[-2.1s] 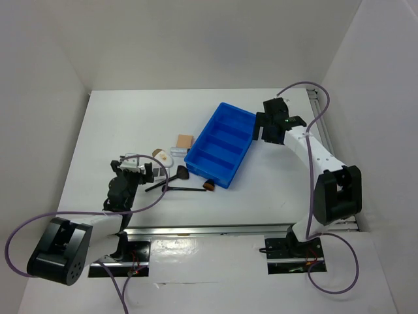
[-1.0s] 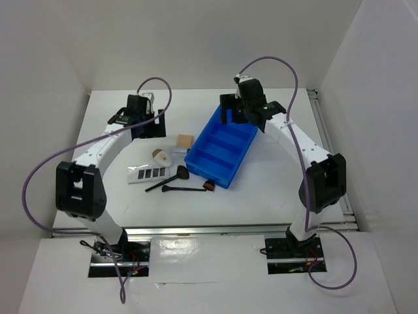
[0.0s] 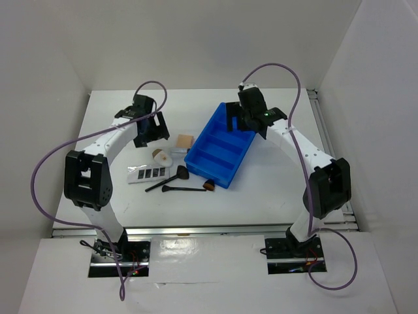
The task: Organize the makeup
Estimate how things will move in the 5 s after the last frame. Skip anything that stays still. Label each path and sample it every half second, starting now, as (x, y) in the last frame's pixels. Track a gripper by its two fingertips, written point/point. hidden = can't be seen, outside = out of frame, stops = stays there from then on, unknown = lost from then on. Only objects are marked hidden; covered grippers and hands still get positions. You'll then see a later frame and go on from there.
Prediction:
white oval bottle with tan cap: (162, 158) (162, 158) (162, 158) (161, 159) (161, 158) (159, 137) (189, 143) (208, 159) (207, 165) stops
robot's left gripper: (147, 145)/(166, 138) (150, 155)/(166, 146) (152, 161)/(165, 152) (153, 163)/(166, 155) (153, 162)/(165, 155) (150, 139)/(162, 132) (184, 141)/(198, 135) (200, 156)/(214, 151) (201, 150)/(219, 145) (167, 172)/(179, 171) (169, 182)/(180, 180)
robot's right gripper: (230, 126)/(251, 124) (229, 129)/(250, 126) (230, 131)/(252, 129) (231, 134)/(253, 131) (230, 134)/(252, 132) (230, 134)/(252, 132) (243, 132)/(266, 136) (261, 131)/(283, 140) (260, 133)/(283, 143) (252, 140)/(275, 146) (246, 143)/(269, 146)

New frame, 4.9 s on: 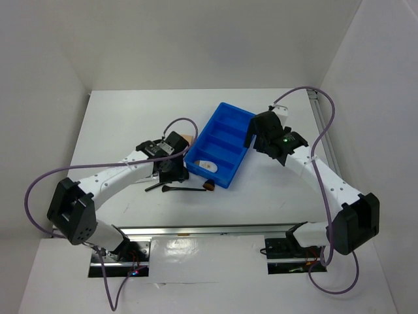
thin black makeup brush: (184, 189) (184, 189) (184, 189) (184, 189) (183, 190) (181, 189) hidden (216, 137) (217, 144) (218, 148) (221, 152)
robot's left gripper: (171, 182)/(181, 181) (141, 154)/(158, 144) (110, 145)/(127, 132) (113, 151)/(130, 138) (113, 150)/(129, 137) (112, 150)/(128, 137) (112, 149)/(128, 136) (115, 152)/(131, 141) (114, 153)/(131, 143) (113, 154)/(130, 143) (118, 156)/(134, 146)
robot's right gripper: (250, 142)/(272, 147) (195, 170)/(212, 157) (179, 191)/(185, 180) (178, 191)/(182, 184) (179, 191)/(180, 188) (176, 191)/(177, 189) (193, 144)/(194, 142) (212, 133)/(214, 132) (214, 142)/(215, 140) (216, 144)/(217, 143) (219, 152)/(221, 150)

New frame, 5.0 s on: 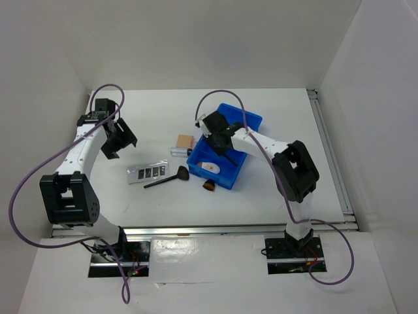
robot's left gripper: (118, 156)/(134, 146) (118, 152)/(134, 142) (107, 149)/(124, 138) (111, 162)/(128, 152) (114, 164)/(132, 155) stops
robot's right gripper: (219, 152)/(221, 150) (216, 142)/(220, 139) (180, 166)/(190, 156) (202, 184)/(221, 187) (202, 182)/(222, 188) (206, 183)/(224, 189) (203, 181)/(220, 186) (198, 180)/(215, 184) (199, 182)/(214, 185) (200, 182)/(211, 184) (197, 181)/(211, 183)

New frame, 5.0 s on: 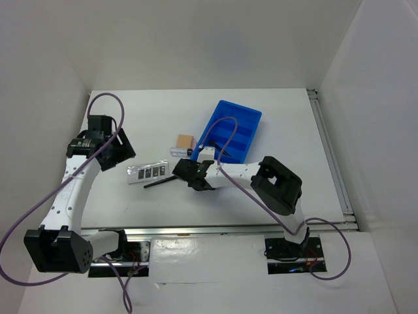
robot's right gripper: (197, 181)/(210, 183) (196, 184)/(206, 185) (189, 181)/(200, 180) (200, 137)/(212, 138) (222, 128)/(233, 131) (223, 138)/(233, 141) (221, 140)/(236, 144) (193, 146)/(206, 144) (162, 174)/(175, 165) (161, 182)/(173, 172) (165, 187)/(176, 178)

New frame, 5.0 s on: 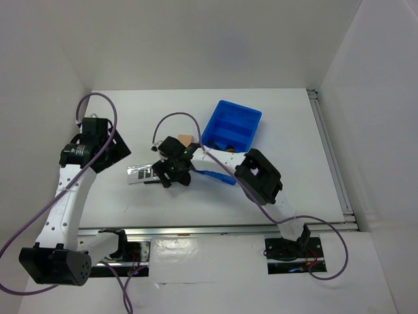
black fan brush: (169, 180) (167, 186) (172, 184) (210, 152) (224, 147) (225, 151) (225, 151) (225, 148) hidden hidden hidden
robot's right gripper: (164, 187)/(176, 177) (166, 191)/(172, 184) (174, 188)/(175, 186) (203, 133)/(205, 131) (227, 127)/(229, 125) (228, 137)/(229, 136) (227, 141)/(228, 139) (224, 148)/(230, 141) (211, 131)/(222, 122) (177, 139)/(183, 134) (172, 156)/(182, 144)

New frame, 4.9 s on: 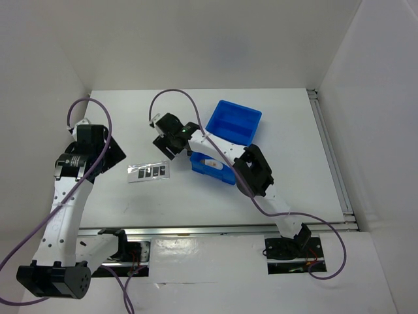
small clear bottle with black cap: (182, 152) hidden (182, 154) (186, 137) hidden (219, 148) (219, 153) (217, 153) (224, 168) stops
robot's left gripper: (102, 167)/(120, 155) (102, 168)/(120, 156) (102, 168)/(120, 157) (103, 161)/(121, 150) (110, 146)/(128, 137) (114, 142)/(131, 133) (118, 143)/(134, 134) (126, 150)/(143, 141) (127, 150)/(144, 142) (127, 144)/(144, 136) (123, 152)/(141, 143)
robot's right gripper: (171, 154)/(182, 142) (174, 159)/(182, 148) (176, 161)/(181, 155) (170, 142)/(176, 136) (210, 141)/(217, 135) (219, 153)/(225, 148) (219, 162)/(226, 157) (214, 155)/(220, 151) (214, 165)/(228, 156) (191, 131)/(209, 123) (175, 133)/(194, 126)

